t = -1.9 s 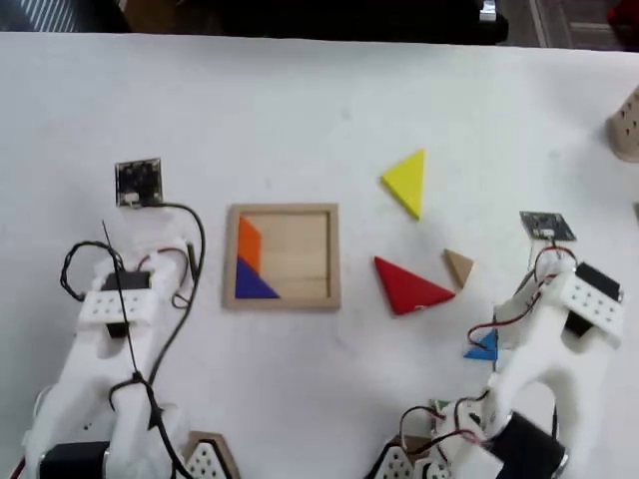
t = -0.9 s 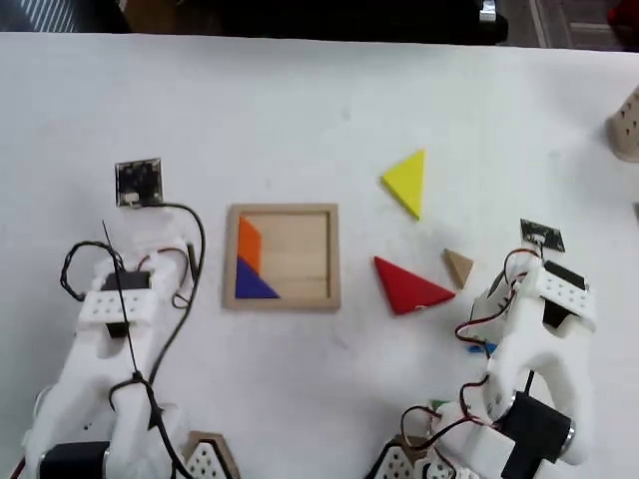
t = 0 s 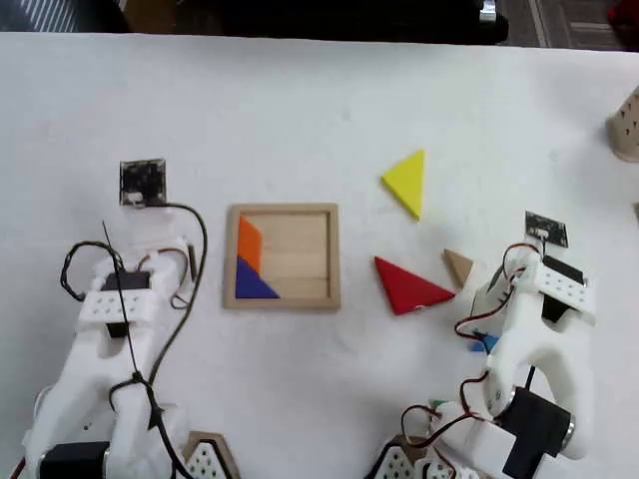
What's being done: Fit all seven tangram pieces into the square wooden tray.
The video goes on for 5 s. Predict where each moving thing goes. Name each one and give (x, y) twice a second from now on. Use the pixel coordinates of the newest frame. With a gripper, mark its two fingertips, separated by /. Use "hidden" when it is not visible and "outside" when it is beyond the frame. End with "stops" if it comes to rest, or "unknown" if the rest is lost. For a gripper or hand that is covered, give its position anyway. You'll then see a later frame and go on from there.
small blue triangle: (485, 343) (485, 343) (469, 343) (464, 337) (464, 339) (468, 342) (476, 345) (480, 343) (490, 327) (457, 292) (365, 271)
right gripper: (479, 329)/(509, 342) (477, 329)/(507, 342) (464, 326)/(493, 335) (457, 310)/(486, 315) (457, 327)/(486, 332) (461, 335)/(489, 341) (471, 331)/(494, 340) (476, 331)/(497, 340) (486, 317)/(505, 326) (451, 283)/(472, 288) (357, 267)/(378, 263)

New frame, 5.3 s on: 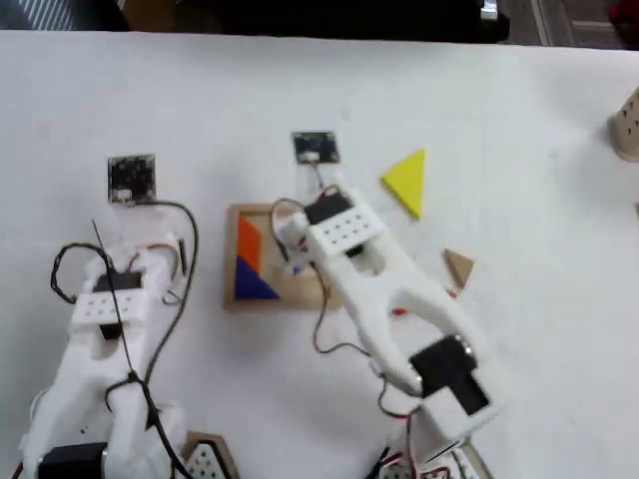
small blue triangle: (299, 267) (278, 269) (280, 265) (278, 266) (277, 272) (282, 280) (283, 285) hidden hidden hidden (269, 254)
right gripper: (291, 267)/(310, 258) (265, 268)/(285, 261) (275, 258)/(295, 253) (275, 256)/(296, 251) (273, 263)/(295, 257) (279, 270)/(300, 264) (285, 288)/(305, 280) (276, 282)/(296, 273) (271, 279)/(291, 270) (311, 262)/(332, 256) (364, 270)/(386, 267)

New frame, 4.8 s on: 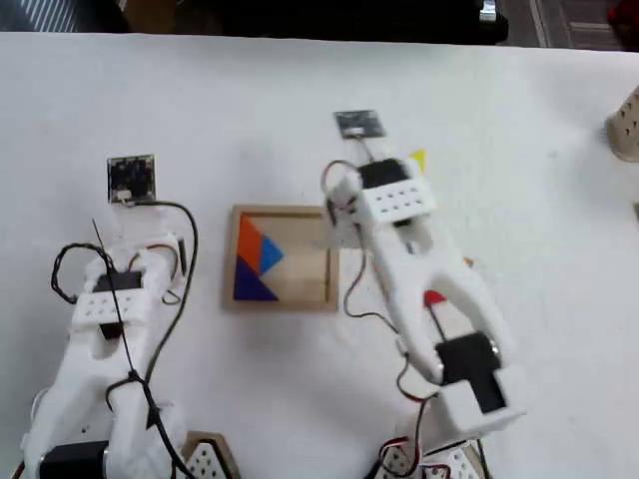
green square: hidden hidden (451, 416) (451, 416) (455, 411) (455, 409) (453, 409) (455, 408) (457, 407) stops
right gripper: (341, 249)/(364, 245) (398, 301)/(419, 299) (455, 353)/(473, 352) (473, 379)/(491, 379) (478, 353)/(498, 354) (482, 357)/(503, 357) (485, 377)/(504, 376) (484, 378)/(503, 379) (482, 379)/(502, 382) (481, 381)/(501, 385) (478, 385)/(498, 388)

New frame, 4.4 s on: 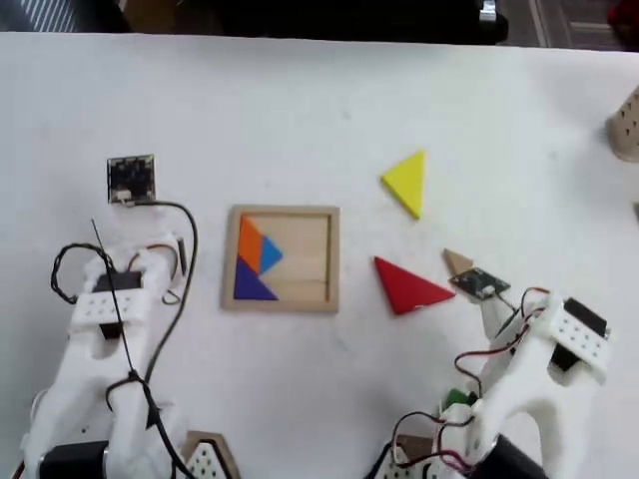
green square: (459, 406) (459, 404) (459, 402) (459, 398) (457, 391) (455, 384) (454, 379) (453, 364) (449, 339) (446, 334) hidden
right gripper: (481, 380)/(501, 384) (478, 384)/(498, 387) (475, 389)/(495, 390) (473, 389)/(493, 390) (473, 385)/(493, 386) (473, 380)/(493, 381) (473, 381)/(493, 381) (468, 375)/(489, 373) (457, 356)/(482, 351) (443, 348)/(470, 340) (428, 342)/(458, 333)

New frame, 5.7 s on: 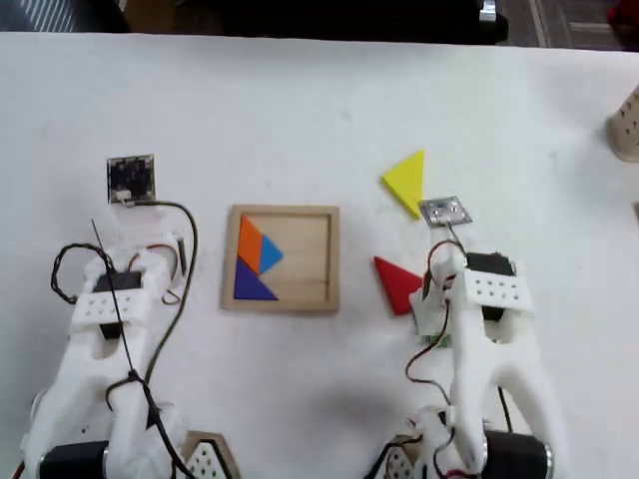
green square: (440, 332) hidden hidden hidden hidden hidden hidden hidden (298, 272) stops
left gripper: (154, 269)/(170, 269) (154, 269)/(170, 269) (154, 269)/(170, 269) (154, 269)/(170, 269) (154, 269)/(170, 269) (154, 269)/(170, 269) (154, 269)/(170, 269) (154, 269)/(170, 269) (154, 269)/(170, 269) (154, 269)/(170, 269) (177, 270)/(193, 271)
right gripper: (427, 334)/(458, 326) (422, 332)/(453, 315) (429, 352)/(457, 330) (442, 367)/(469, 345) (441, 367)/(466, 345) (425, 346)/(451, 324) (409, 325)/(435, 304) (334, 305)/(360, 283) (287, 286)/(312, 264) (283, 281)/(313, 259) (364, 281)/(394, 264)

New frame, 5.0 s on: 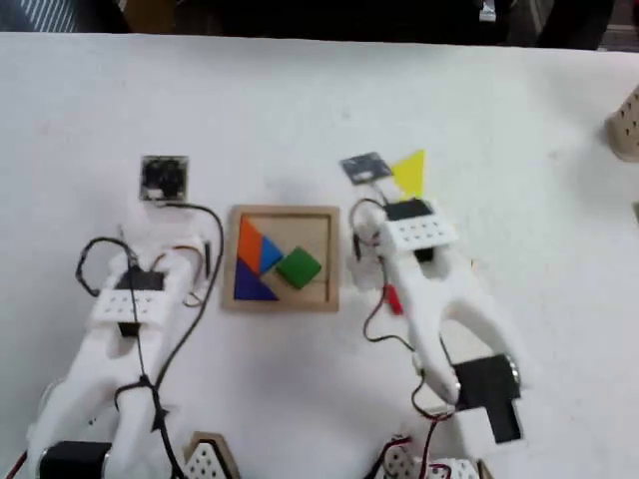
green square: (299, 267) hidden hidden hidden hidden (287, 283) (287, 283) (287, 283) (287, 283) hidden hidden
left gripper: (177, 270)/(193, 271) (282, 286)/(297, 291) (302, 276)/(316, 281) (302, 266)/(316, 271) (293, 265)/(307, 269) (284, 263)/(298, 267) (272, 262)/(286, 266) (261, 261)/(275, 264) (255, 262)/(270, 266) (270, 277)/(284, 281) (285, 291)/(299, 297)
right gripper: (364, 281)/(394, 264) (433, 297)/(464, 290) (433, 298)/(464, 291) (433, 298)/(464, 291) (433, 299)/(464, 291) (432, 299)/(463, 291) (431, 300)/(462, 292) stops

